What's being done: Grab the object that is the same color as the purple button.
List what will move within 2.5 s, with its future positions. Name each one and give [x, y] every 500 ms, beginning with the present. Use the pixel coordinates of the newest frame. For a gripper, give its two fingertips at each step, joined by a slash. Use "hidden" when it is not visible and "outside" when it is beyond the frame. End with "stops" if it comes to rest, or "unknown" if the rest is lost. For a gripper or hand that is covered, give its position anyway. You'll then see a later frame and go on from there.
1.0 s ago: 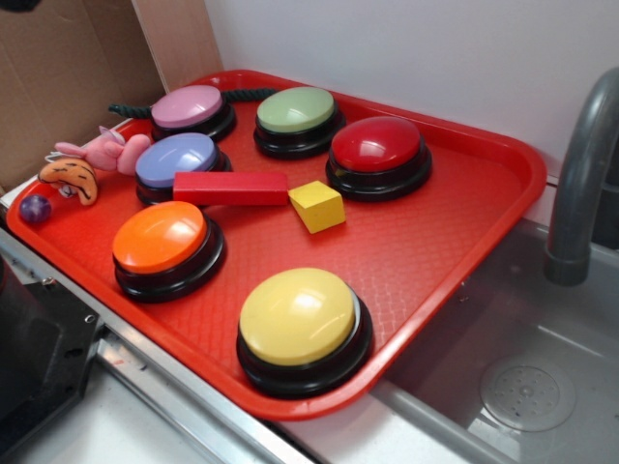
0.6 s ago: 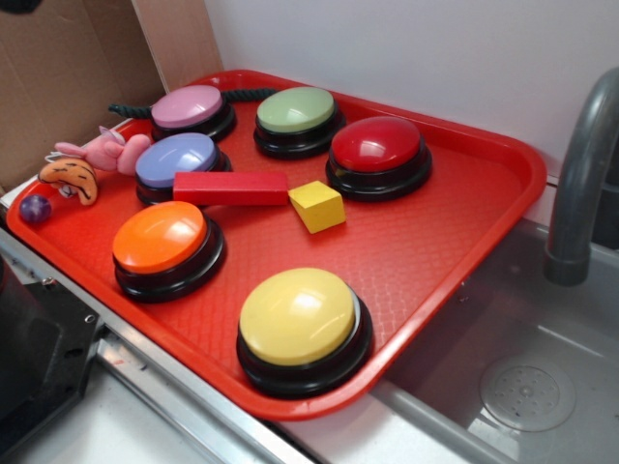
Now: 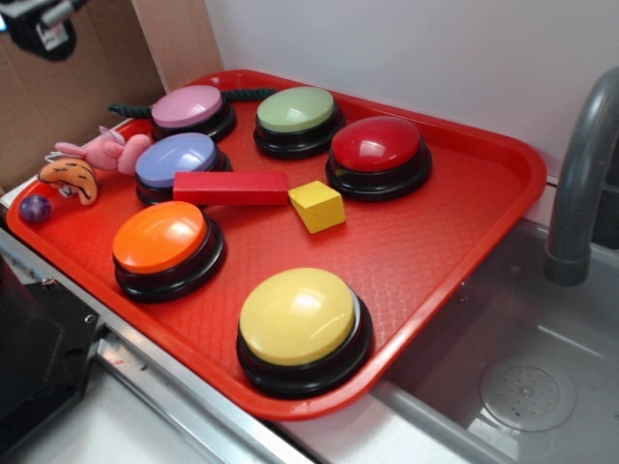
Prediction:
robot's right gripper: [7, 33]/[57, 54] outside/[40, 116] [7, 158]/[62, 176] [9, 199]/[63, 217] [20, 204]/[56, 217] [17, 203]/[51, 213]

